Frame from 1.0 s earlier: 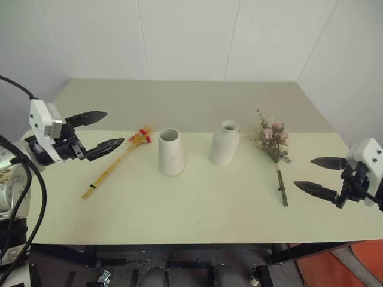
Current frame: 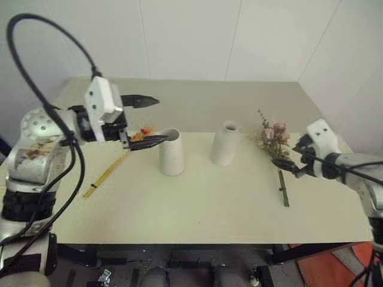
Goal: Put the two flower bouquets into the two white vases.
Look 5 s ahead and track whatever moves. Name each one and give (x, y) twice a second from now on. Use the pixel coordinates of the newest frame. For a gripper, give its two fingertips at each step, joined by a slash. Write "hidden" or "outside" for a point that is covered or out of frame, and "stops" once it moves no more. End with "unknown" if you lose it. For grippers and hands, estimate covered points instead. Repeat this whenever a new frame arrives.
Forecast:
pink rose bouquet: (273, 147) (273, 147) (265, 146) (298, 35) (265, 21) (260, 34) (247, 45) (238, 64) (224, 85) stops
left gripper: (160, 102)/(169, 137) (183, 118)/(189, 152) (178, 121)/(184, 154) (146, 109)/(160, 136) (135, 115)/(151, 140) (133, 116)/(150, 140) (133, 117)/(150, 141) (131, 115)/(148, 139) (113, 109)/(133, 129) (103, 130)/(123, 143) (111, 157)/(126, 166)
right gripper: (292, 149)/(272, 161) (278, 153)/(264, 169) (276, 157)/(269, 164) (288, 54)/(282, 53) (251, 51)/(244, 48) (245, 72)/(238, 69) (237, 83)/(229, 81) (239, 94)/(223, 94) (246, 115)/(222, 124) (240, 129)/(221, 145) (229, 141)/(214, 163)

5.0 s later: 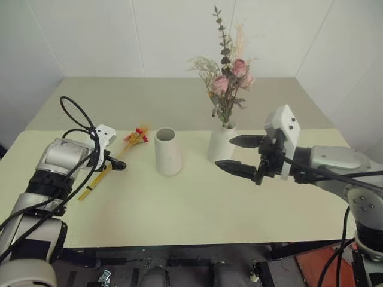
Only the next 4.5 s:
yellow wheat bouquet with red flowers: (119, 157) (114, 133) (104, 76) (105, 19) (147, 30) (155, 52) (160, 71) (160, 97) (152, 99) (151, 99)
left gripper: (111, 157)/(126, 166) (111, 141)/(121, 151) (108, 92)/(114, 100) (112, 28)/(116, 26) (154, 47)/(159, 45) (160, 69)/(164, 69) (161, 83)/(167, 86) (153, 97)/(169, 103) (117, 117)/(129, 136) (99, 132)/(117, 154)
right gripper: (229, 141)/(214, 163) (232, 140)/(216, 160) (235, 138)/(219, 157) (237, 137)/(218, 155) (240, 140)/(220, 157) (240, 141)/(220, 158) (236, 142)/(218, 160) (234, 142)/(217, 163) (246, 143)/(229, 164) (275, 145)/(262, 166)

